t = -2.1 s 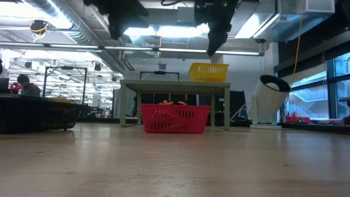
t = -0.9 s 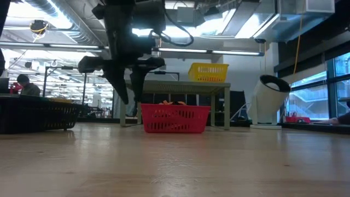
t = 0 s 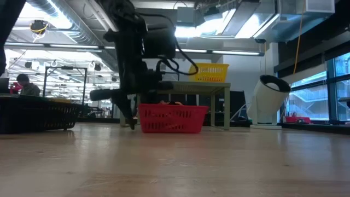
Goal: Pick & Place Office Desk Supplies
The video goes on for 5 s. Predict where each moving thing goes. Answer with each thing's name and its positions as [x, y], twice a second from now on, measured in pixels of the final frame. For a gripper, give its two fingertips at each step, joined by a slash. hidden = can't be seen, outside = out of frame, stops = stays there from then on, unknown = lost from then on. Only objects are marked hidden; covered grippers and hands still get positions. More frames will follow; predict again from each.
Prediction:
red plastic basket: [173, 118] [161, 105] [152, 79] [148, 46] [154, 62] [161, 69] [167, 68] [171, 68] [172, 68] [174, 70] [174, 70]
robot's left gripper: [147, 124]/[135, 127] [142, 122]/[142, 122] [150, 94]/[150, 94] [151, 45]/[150, 45] [156, 65]/[156, 65] [164, 77]/[164, 77] [170, 71]/[170, 71] [176, 73]/[176, 73] [178, 72]/[178, 72] [179, 72]/[180, 72] [181, 65]/[182, 65]

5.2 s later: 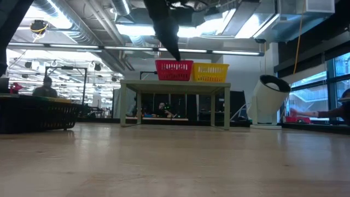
black plastic basket: [32, 114] [32, 114] [32, 114] [32, 114] [32, 114] [31, 114] [34, 104] [42, 78] [81, 57] [117, 58] [131, 68]
robot's left gripper: [179, 60]/[179, 59] [128, 28]/[120, 18] [49, 20]/[22, 2] [7, 65]/outside [3, 94]/outside outside [7, 132]/[7, 132] [27, 100]/[27, 100] [85, 57]/[85, 57] [116, 63]/[116, 63] [135, 71]/[135, 71]

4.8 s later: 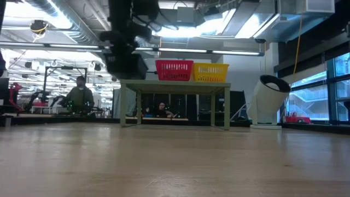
black plastic basket: [126, 67] [139, 70] stops
robot's left gripper: [125, 72]/[125, 72] [141, 75]/[141, 75] [142, 76]/[142, 76] [142, 75]/[142, 75] [149, 61]/[147, 59] [145, 27]/[144, 20] outside outside outside [119, 14]/[113, 1] [112, 42]/[106, 31]
robot's right gripper: outside outside outside outside outside outside outside outside [281, 4]/[277, 22] [282, 28]/[275, 45] [280, 52]/[273, 66]

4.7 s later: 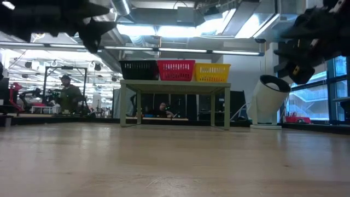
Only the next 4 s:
robot's left gripper: [117, 24]/[110, 12] [109, 52]/[102, 41] [94, 41]/[87, 30] [90, 56]/[85, 45] [88, 56]/[84, 45] [88, 57]/[83, 47] stops
robot's right gripper: [281, 36]/[274, 51] [277, 52]/[271, 65] [277, 52]/[270, 66] [276, 50]/[269, 63] [274, 22]/[265, 35] [272, 27]/[264, 40] stops

